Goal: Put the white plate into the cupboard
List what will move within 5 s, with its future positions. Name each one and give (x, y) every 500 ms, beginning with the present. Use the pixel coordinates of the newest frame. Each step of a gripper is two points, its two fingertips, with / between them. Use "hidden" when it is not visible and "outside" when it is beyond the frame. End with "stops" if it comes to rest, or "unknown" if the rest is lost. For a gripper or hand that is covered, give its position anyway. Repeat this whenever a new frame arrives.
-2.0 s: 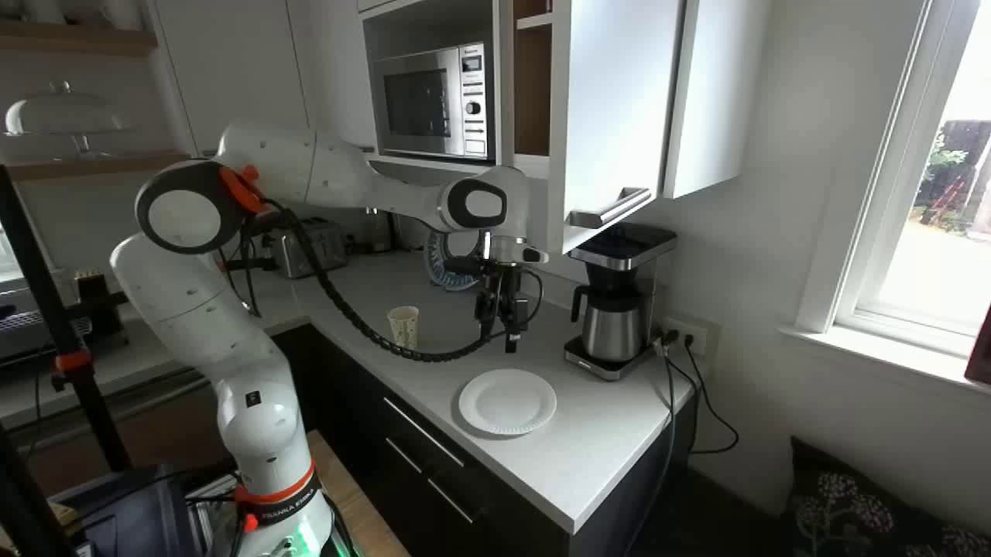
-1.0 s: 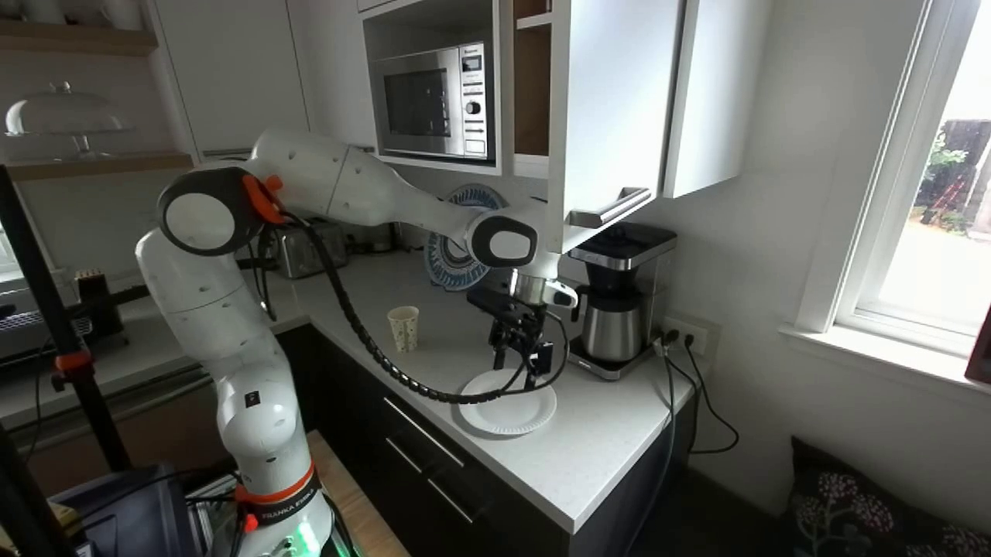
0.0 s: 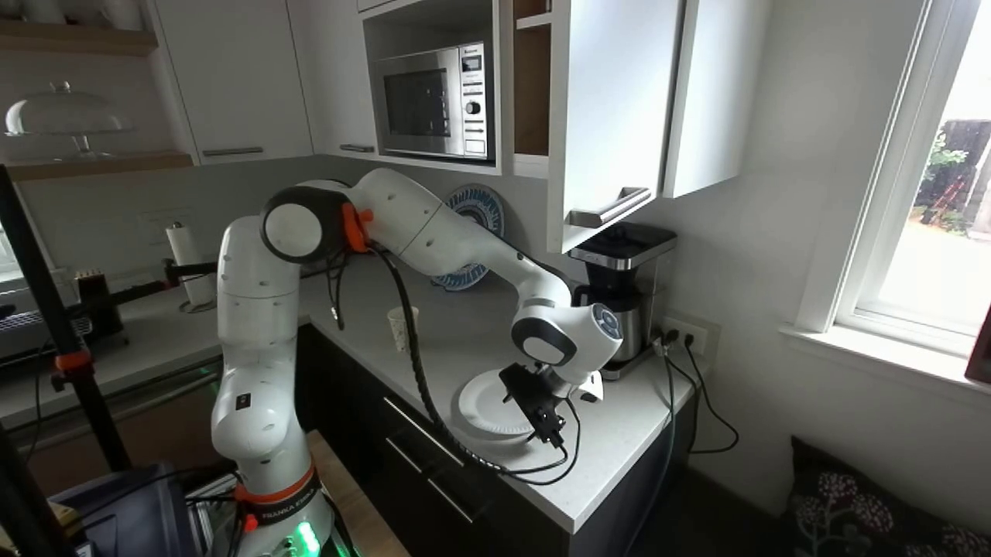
white paper plate: (508, 402) (504, 400) (501, 395) (500, 389) (501, 375) (498, 365) (492, 356) (485, 348) (483, 344) (483, 341) (493, 322)
gripper: (530, 439)/(507, 404) (528, 435)/(511, 402) (522, 426)/(517, 414) (517, 417)/(517, 416) (516, 396)/(516, 395) (505, 368)/(505, 368) (487, 369)/(487, 369) (475, 367)/(475, 367) (469, 362)/(469, 362) (469, 362)/(469, 362) (480, 340)/(480, 340)

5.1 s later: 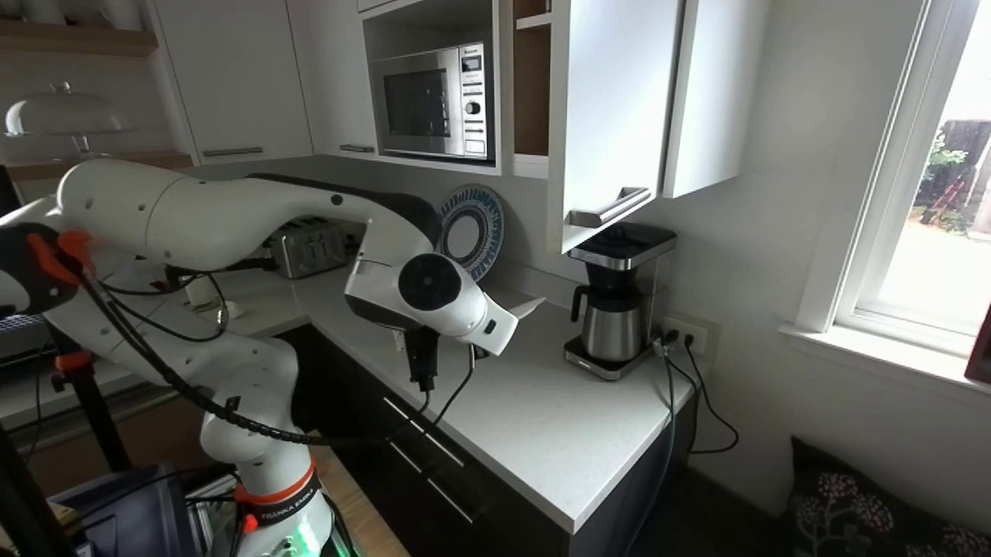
white paper plate: (495, 317) (507, 279) (497, 246) (501, 192) (519, 153) (523, 150) hidden hidden hidden hidden hidden
gripper: (482, 335)/(482, 335) (487, 294)/(487, 293) (487, 256)/(487, 255) (487, 210)/(487, 210) (503, 173)/(503, 173) (505, 172)/(505, 172) (519, 147)/(519, 146) (536, 121)/(536, 121) (558, 101)/(558, 101) (567, 103)/(567, 102) (563, 94)/(563, 94)

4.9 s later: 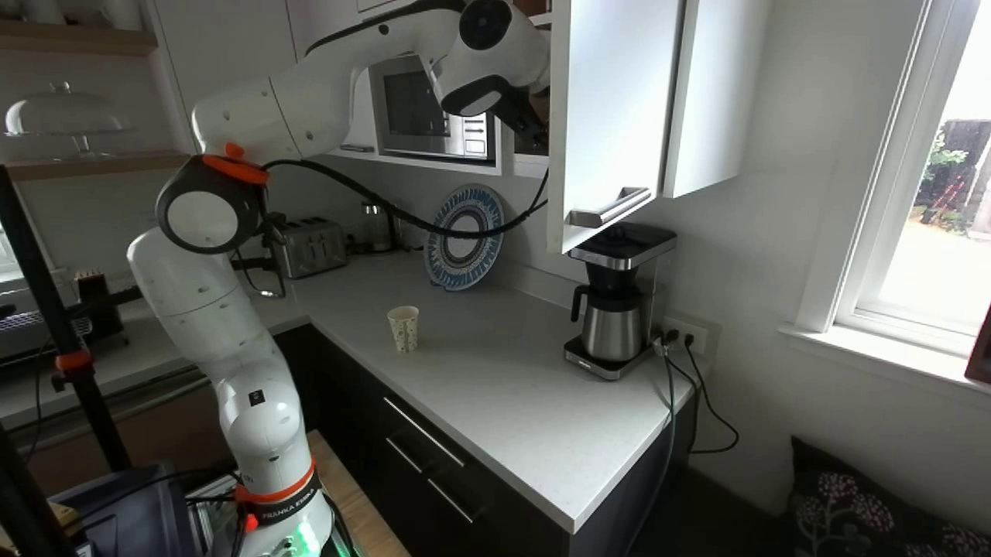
gripper: (566, 98)/(566, 98) (544, 80)/(544, 80) (524, 77)/(523, 77) (523, 83)/(522, 83) (529, 93)/(528, 93) (528, 101)/(528, 101) (525, 109)/(525, 109) (532, 121)/(532, 121) (539, 120)/(528, 123) (553, 117)/(522, 123) (554, 113)/(516, 118)

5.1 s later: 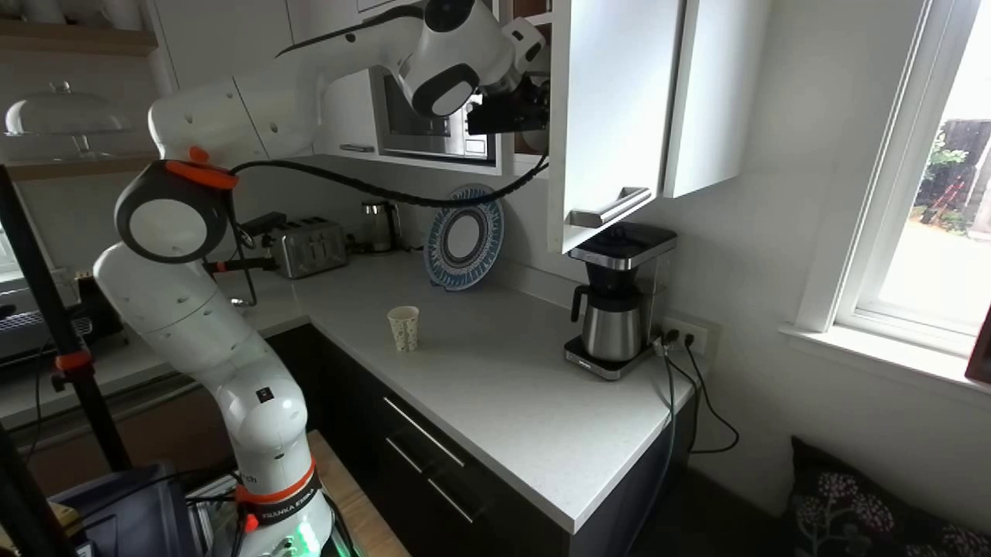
gripper: (554, 113)/(515, 118) (550, 118)/(510, 120) (532, 132)/(494, 126) (490, 155)/(456, 138) (481, 172)/(450, 154) (481, 183)/(450, 164) (456, 229)/(431, 205) (448, 268)/(424, 247) (443, 286)/(419, 265) (435, 291)/(410, 272) (433, 303)/(407, 287)

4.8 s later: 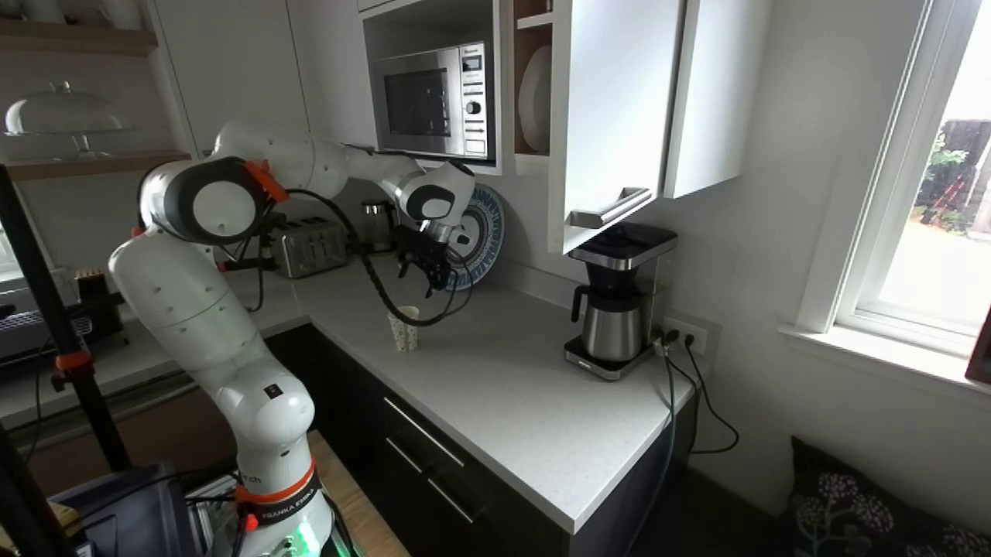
patterned paper cup: (404, 328) (404, 328) (404, 328) (405, 328) (409, 327) (412, 321) (395, 292) (392, 265) (411, 247) (432, 230) (457, 210)
gripper: (428, 298)/(403, 280) (441, 307)/(415, 293) (442, 321)/(415, 309) (437, 328)/(414, 320) (429, 324)/(422, 322) (428, 314)/(427, 314) (412, 284)/(410, 284) (404, 252)/(403, 252) (408, 249)/(407, 248) (425, 229)/(424, 228) (454, 192)/(454, 191)

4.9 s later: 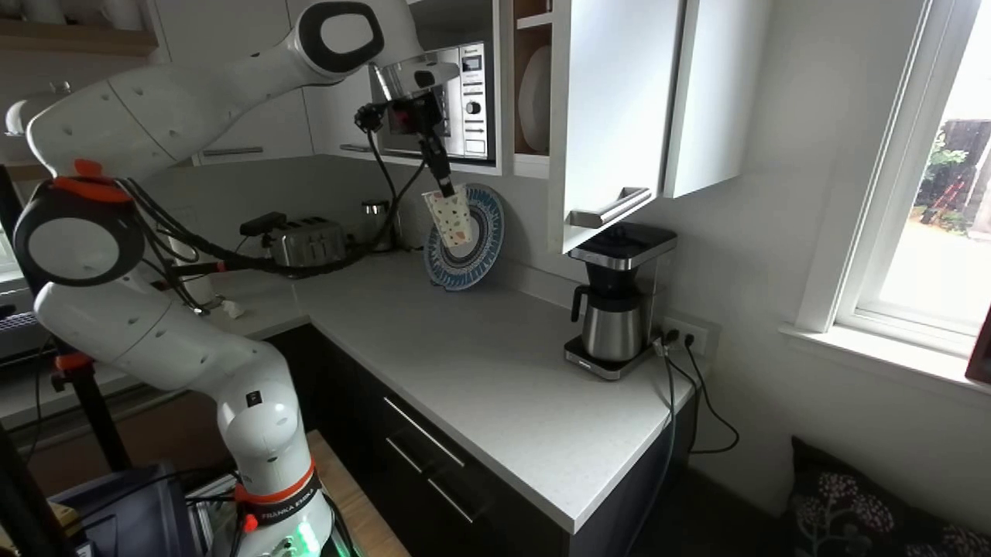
patterned paper cup: (451, 215) (494, 177) (521, 159) (526, 149) hidden hidden hidden hidden hidden hidden hidden
gripper: (451, 198)/(451, 197) (491, 159)/(490, 158) (512, 146)/(512, 146) (521, 134)/(522, 134) (550, 111)/(551, 109) (573, 102)/(573, 101) (583, 105)/(583, 104) (582, 112)/(583, 111) (584, 120)/(586, 112) (583, 130)/(591, 106) (583, 117)/(590, 87)

